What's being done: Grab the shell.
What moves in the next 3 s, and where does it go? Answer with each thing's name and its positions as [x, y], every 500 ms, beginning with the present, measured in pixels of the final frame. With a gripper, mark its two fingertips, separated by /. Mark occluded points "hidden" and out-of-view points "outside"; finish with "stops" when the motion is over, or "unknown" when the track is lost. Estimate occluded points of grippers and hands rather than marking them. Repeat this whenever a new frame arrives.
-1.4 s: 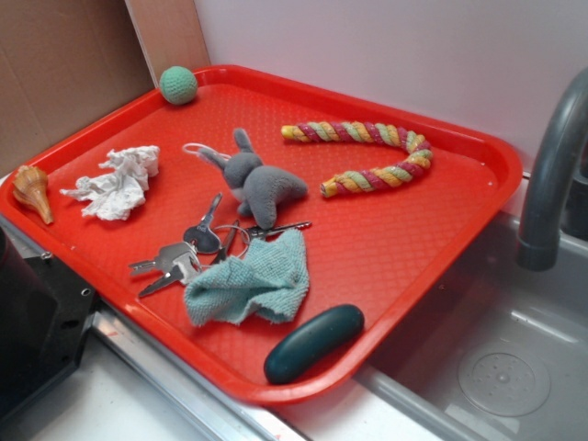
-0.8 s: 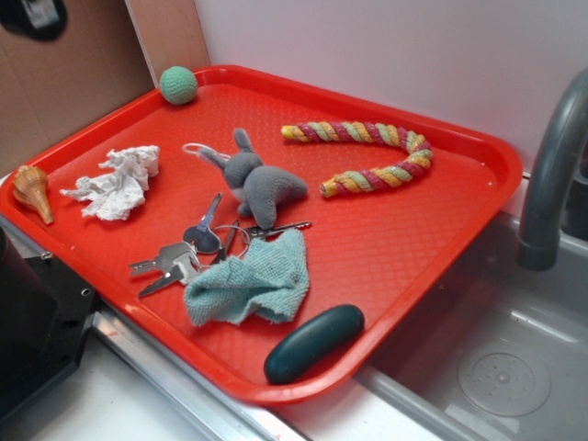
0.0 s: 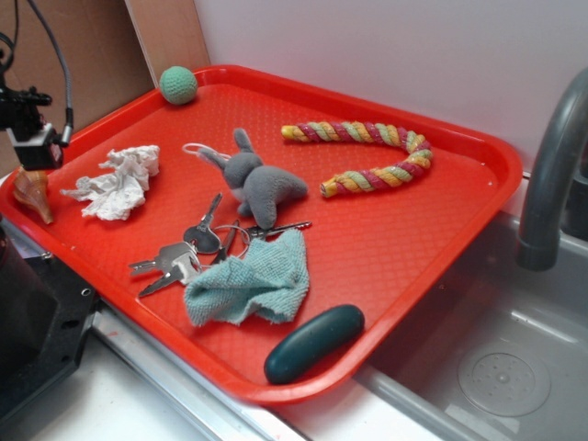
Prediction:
brown spiral seashell: [32, 191] [37, 191] [42, 190] [47, 189] [56, 196] [57, 180] [63, 70]
crumpled white paper: [118, 183] [119, 185] [120, 186] [121, 188] [134, 190] [139, 191] [136, 138]
robot's right gripper: outside/[33, 159] [12, 166]/[76, 170] [34, 179]/[97, 189] [28, 189]/[87, 194] [37, 193]/[93, 198] [57, 186]/[93, 194] [83, 49]/[109, 54]

